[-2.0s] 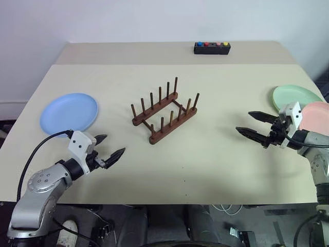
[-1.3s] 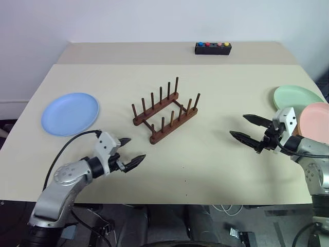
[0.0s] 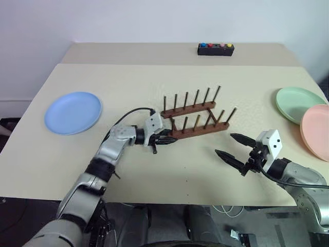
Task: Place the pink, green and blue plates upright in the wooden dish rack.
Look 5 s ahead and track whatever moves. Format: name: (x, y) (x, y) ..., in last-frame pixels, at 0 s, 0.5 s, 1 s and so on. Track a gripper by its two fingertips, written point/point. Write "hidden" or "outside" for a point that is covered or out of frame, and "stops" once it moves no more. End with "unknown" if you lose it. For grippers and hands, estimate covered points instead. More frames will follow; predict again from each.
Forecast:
wooden dish rack: (195, 116) (206, 116) (205, 116) (205, 116) (204, 110) stops
pink plate: (324, 131) (324, 131) (324, 131) (324, 131) (324, 131) (324, 131) (324, 131) (324, 131) (322, 131) (322, 127) (286, 35)
left gripper: (172, 131)/(178, 139) (178, 125)/(183, 139) (163, 131)/(169, 143) (179, 139)/(181, 141) (180, 130)/(182, 131) (183, 133)/(184, 135) (185, 138)/(187, 140) (190, 144)/(191, 146) (191, 144)/(192, 146) stops
right gripper: (230, 134)/(215, 150) (229, 133)/(212, 148) (235, 142)/(225, 150) (231, 138)/(229, 139) (227, 128)/(226, 130) (249, 124)/(240, 130) (277, 120)/(257, 131) (307, 124)/(283, 135) (304, 131)/(292, 137) (301, 133)/(299, 136) (272, 62)/(263, 65)

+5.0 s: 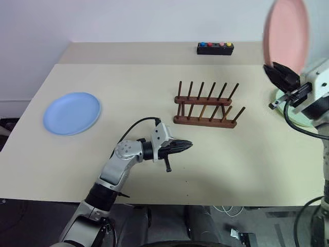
pink plate: (286, 35) (237, 53) (241, 62) (239, 73) (239, 88) (238, 91) (234, 90) stops
green plate: (301, 105) (301, 105) (301, 105) (301, 105) (301, 105) (300, 105) (297, 101) (298, 101) (305, 102) (307, 102) (308, 102)
right gripper: (272, 62)/(263, 65) (247, 70)/(236, 73) (252, 71)/(241, 73) (252, 73)/(241, 74) (263, 64)/(249, 66) (310, 63)/(286, 67) (294, 104)/(274, 113) (289, 110)/(282, 116) (288, 108)/(283, 113) (296, 105)/(284, 117) (292, 109)/(287, 113)

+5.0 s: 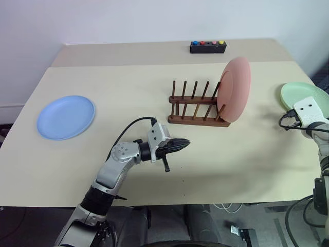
green plate: (308, 102) (308, 102) (309, 101) (309, 99) (315, 103) (314, 105) (316, 105) (319, 107) (321, 109) stops
right gripper: (292, 109)/(287, 113) (293, 110)/(284, 117) (296, 107)/(290, 113) (298, 104)/(296, 108) (298, 103)/(287, 111) (300, 103)/(281, 114) (302, 104)/(290, 113) (300, 104)/(296, 110) (299, 105)/(294, 112) (299, 103)/(295, 109) (295, 106)/(287, 113)

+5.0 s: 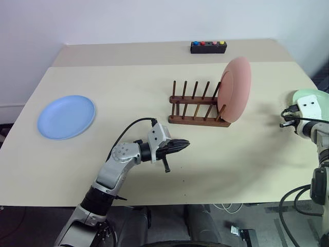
green plate: (321, 109) (321, 109) (321, 109) (321, 109) (314, 111) (314, 127) (311, 123) (309, 71) (281, 15) (211, 54) (211, 72)
left gripper: (189, 142)/(190, 144) (189, 142)/(190, 144) (185, 140)/(187, 143) (177, 138)/(178, 140) (177, 138)/(178, 140) (177, 138)/(178, 140) (178, 140)/(179, 142) (178, 140)/(179, 142) (174, 135)/(175, 137) (163, 123)/(165, 125) (161, 122)/(162, 124)
right gripper: (295, 106)/(287, 113) (296, 106)/(278, 115) (300, 105)/(281, 113) (303, 105)/(284, 112) (285, 111)/(270, 115) (294, 112)/(273, 118) (291, 116)/(277, 123) (287, 78)/(281, 82) (268, 30)/(259, 32) (224, 56)/(212, 55) (223, 65)/(213, 63)

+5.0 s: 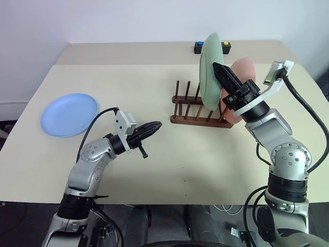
green plate: (211, 72) (212, 80) (212, 83) (213, 83) (214, 85) (214, 87) stops
blue plate: (69, 115) (69, 115) (69, 115) (69, 115) (69, 115) (69, 115) (69, 115) (76, 103) (88, 84) (100, 66) (145, 58)
left gripper: (161, 122)/(162, 124) (162, 123)/(163, 125) (162, 123)/(163, 125) (162, 123)/(163, 125) (162, 123)/(163, 125) (135, 109)/(142, 114) (53, 114)/(68, 105) (39, 108)/(54, 98) (52, 88)/(61, 81) (64, 68)/(69, 64) (108, 52)/(112, 50)
right gripper: (223, 65)/(213, 63) (223, 64)/(213, 61) (224, 62)/(210, 59) (225, 65)/(207, 72) (224, 68)/(205, 81) (211, 58)/(193, 86) (187, 71)/(174, 101) (180, 77)/(168, 107) (179, 79)/(167, 108) (177, 81)/(166, 110) (162, 85)/(158, 113)

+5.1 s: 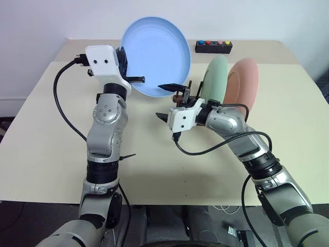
blue plate: (155, 57) (167, 59) (163, 56) (162, 44) (171, 38) (184, 61) (186, 78) (185, 86) stops
left gripper: (119, 49)/(122, 47) (130, 48)/(134, 46) (97, 35)/(110, 24) (69, 41)/(93, 30) (100, 86)/(124, 94) (139, 108)/(156, 124) (141, 111)/(158, 126) (143, 111)/(160, 127) (145, 111)/(162, 127) (143, 112)/(160, 128) (139, 114)/(155, 129)
right gripper: (158, 86)/(156, 113) (160, 90)/(159, 105) (159, 92)/(161, 98) (161, 76)/(158, 81) (175, 55)/(163, 57) (191, 61)/(178, 60) (193, 66)/(181, 64) (194, 66)/(177, 66) (199, 62)/(179, 67) (220, 77)/(200, 86) (249, 108)/(230, 120)

